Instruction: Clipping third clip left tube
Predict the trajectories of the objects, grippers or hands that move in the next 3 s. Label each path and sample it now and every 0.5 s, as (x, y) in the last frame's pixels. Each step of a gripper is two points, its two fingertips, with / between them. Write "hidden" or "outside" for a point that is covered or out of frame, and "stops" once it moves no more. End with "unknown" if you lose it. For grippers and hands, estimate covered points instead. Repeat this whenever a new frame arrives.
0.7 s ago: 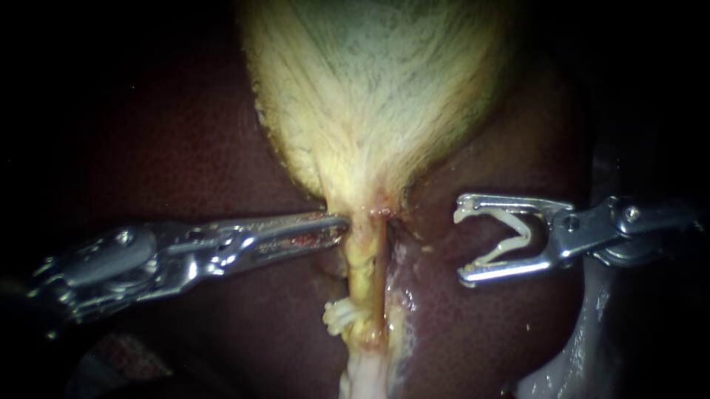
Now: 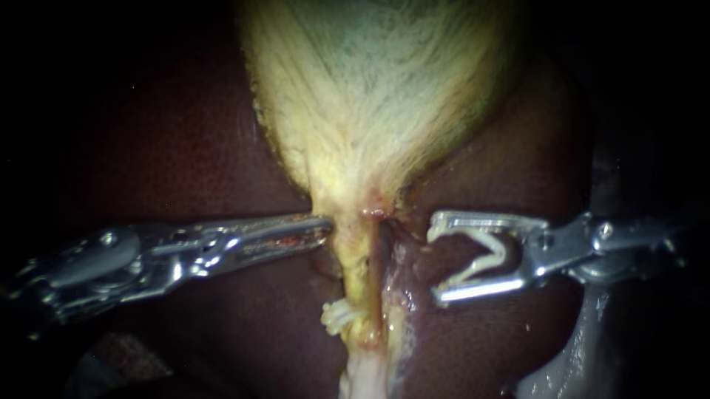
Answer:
white surgical clip: (469, 256) (382, 280) (374, 285) (351, 310) (341, 298) (344, 276) (344, 269)
yellowish cystic duct: (355, 277) (336, 275) (335, 277) (341, 279) (339, 278) (344, 276) (347, 276)
left gripper: (332, 224)/(331, 233) (298, 227)/(297, 236) (304, 235)/(303, 244) (314, 235)/(313, 244) (319, 233)/(318, 243) (322, 233)/(320, 243) (325, 233)/(323, 243)
right gripper: (433, 218)/(436, 297) (351, 253)/(343, 317) (349, 258)/(339, 316) (327, 286)/(320, 345) (314, 271)/(310, 332) (315, 255)/(309, 302) (316, 263)/(311, 282)

